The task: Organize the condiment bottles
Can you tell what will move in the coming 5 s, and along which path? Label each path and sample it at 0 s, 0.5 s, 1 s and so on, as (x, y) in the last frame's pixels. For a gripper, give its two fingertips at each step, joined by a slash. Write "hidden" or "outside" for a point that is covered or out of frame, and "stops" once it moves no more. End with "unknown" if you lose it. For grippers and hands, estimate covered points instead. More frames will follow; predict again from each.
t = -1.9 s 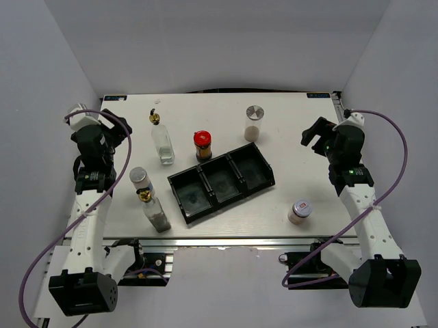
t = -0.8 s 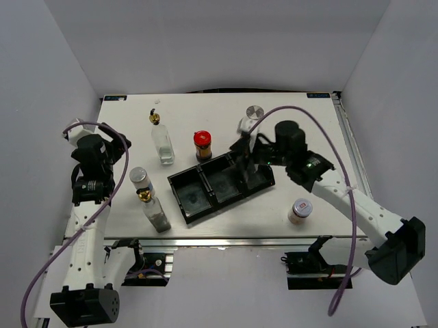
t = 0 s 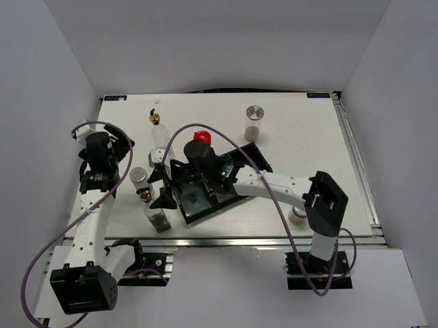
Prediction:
gold-spout glass bottle with dark contents: (154, 211) (154, 211) (169, 201) (224, 147) (252, 126) (250, 134) (248, 140) stops
gold-spout clear glass bottle: (162, 140) (162, 140) (162, 140) (162, 140) (162, 140) (162, 140) (162, 140) (162, 140) (162, 141) (164, 143) (170, 132)
robot's left gripper: (109, 153)/(126, 137) (108, 153)/(125, 136) (109, 149)/(125, 133) (115, 145)/(133, 132) (121, 138)/(139, 128) (127, 135)/(145, 127) (133, 132)/(151, 126) (151, 130)/(172, 129) (147, 126)/(168, 124) (153, 119)/(163, 119) (158, 113)/(167, 113)
robot's right gripper: (149, 206)/(147, 183) (137, 204)/(137, 196) (152, 199)/(151, 188) (211, 114)/(217, 106) (246, 103)/(254, 99) (245, 121)/(253, 117) (243, 125)/(251, 121) (239, 128)/(252, 121) (243, 126)/(261, 117) (262, 131)/(284, 124) (281, 134)/(305, 132)

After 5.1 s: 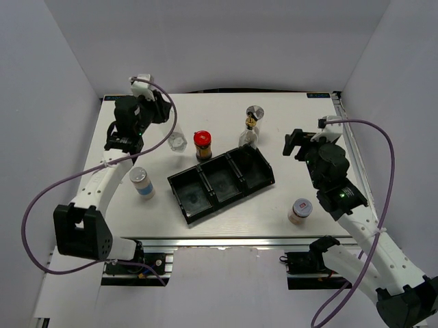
gold-spout clear glass bottle: (172, 128) (202, 124) (234, 161) (248, 168) (256, 158) stops
robot's left gripper: (162, 102)/(171, 103) (192, 94)/(201, 99) (237, 132)/(244, 139) (258, 143)/(265, 151) (266, 134)/(274, 141) (263, 130)/(276, 139) (258, 128)/(279, 141) (246, 120)/(269, 134) (183, 131)/(208, 132) (160, 133)/(183, 128) (153, 137)/(177, 131)
robot's right gripper: (287, 135)/(311, 136) (296, 137)/(321, 143) (301, 140)/(325, 147) (305, 145)/(329, 152) (311, 145)/(333, 154) (309, 145)/(331, 153) (305, 145)/(328, 153) (300, 144)/(323, 150) (290, 119)/(312, 123) (259, 92)/(278, 90) (247, 102)/(264, 96)

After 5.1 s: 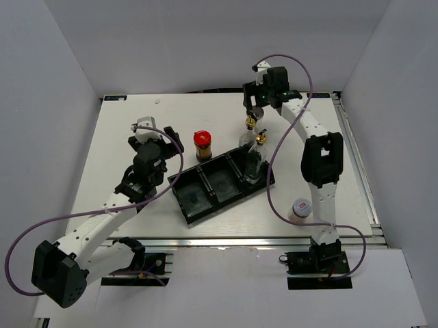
silver-lid glass shaker with beige powder: (253, 124) (259, 125) (262, 126) (265, 128) (270, 131) (281, 114) (281, 88) (227, 129) (216, 162) (218, 168) (218, 169)
robot's left gripper: (153, 139)/(176, 133) (151, 139)/(174, 133) (152, 140)/(175, 134) (154, 139)/(177, 133) (153, 138)/(176, 132) (152, 137)/(175, 131) (150, 141)/(173, 134) (143, 146)/(166, 137) (129, 152)/(150, 140) (130, 157)/(151, 144) (130, 158)/(151, 145)
robot's right gripper: (245, 104)/(261, 98) (246, 108)/(260, 103) (251, 106)/(269, 100) (255, 115)/(273, 110) (262, 121)/(278, 118) (273, 117)/(290, 114) (277, 68)/(299, 58) (200, 118)/(212, 99) (202, 158)/(213, 144) (204, 160)/(216, 149) (204, 162)/(217, 151)

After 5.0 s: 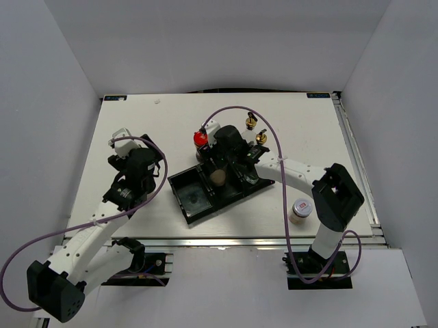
red-lid sauce jar: (203, 146) (203, 146) (203, 146) (203, 146) (202, 145) (197, 145) (187, 164) (190, 176) stops
robot's left gripper: (130, 158)/(151, 145) (132, 157)/(153, 144) (131, 157)/(152, 144) (126, 157)/(148, 145) (125, 157)/(146, 144) (124, 157)/(146, 144) (119, 158)/(140, 144) (120, 159)/(141, 144) (124, 161)/(144, 146) (124, 167)/(145, 152) (124, 168)/(143, 153)
robot's right gripper: (204, 162)/(217, 151) (202, 162)/(218, 148) (188, 138)/(204, 124) (193, 142)/(209, 130) (193, 142)/(206, 132) (188, 138)/(199, 125) (176, 167)/(184, 150) (179, 175)/(188, 160) (176, 176)/(188, 158) (187, 165)/(201, 145) (231, 155)/(253, 139)

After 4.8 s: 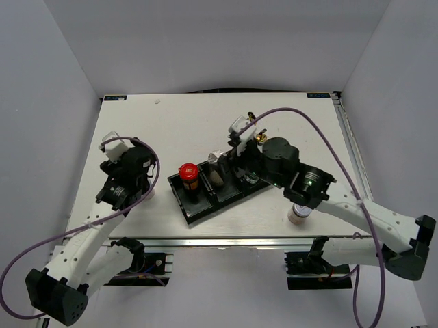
blue-label shaker: (142, 183) (142, 183) (144, 182) (150, 166) (178, 141) (213, 149) (232, 169) (228, 177) (226, 178) stops
robot's left gripper: (123, 166)/(143, 151) (125, 174)/(144, 159) (132, 174)/(145, 164) (134, 165)/(148, 156) (155, 122)/(170, 117) (209, 129)/(225, 132) (230, 147)/(245, 153) (224, 161)/(239, 166) (224, 158)/(239, 163) (220, 157)/(242, 162) (219, 156)/(241, 162)
robot's right gripper: (210, 163)/(227, 143) (288, 128)/(316, 131) (320, 137)/(343, 148) (314, 142)/(336, 152) (314, 142)/(336, 152) (313, 142)/(334, 152) (312, 143)/(334, 153) (312, 143)/(334, 153) (309, 147)/(330, 156) (306, 150)/(328, 159) (302, 157)/(323, 165)

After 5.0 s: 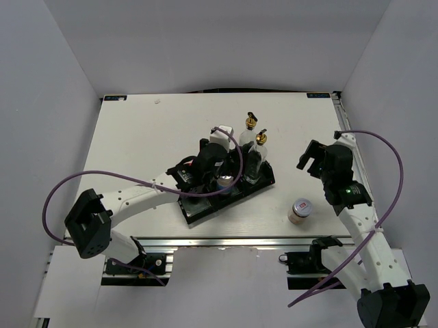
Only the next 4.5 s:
small white-lid jar: (300, 211) (300, 211) (300, 211) (300, 212) (262, 214) (211, 207) (198, 197) stops
robot's left gripper: (219, 156)/(241, 162) (219, 137)/(243, 143) (150, 138)/(172, 131) (141, 146)/(162, 137) (139, 149)/(160, 140) (137, 151)/(158, 142) (136, 153)/(158, 143) (135, 153)/(156, 143) (130, 154)/(152, 144) (126, 155)/(147, 144)
robot's right gripper: (302, 157)/(323, 165) (294, 175)/(315, 182) (291, 194)/(313, 200) (293, 205)/(310, 209) (258, 212)/(272, 206) (201, 206)/(211, 192) (191, 197)/(200, 184) (187, 200)/(199, 183) (221, 174)/(240, 160) (304, 175)/(325, 183)

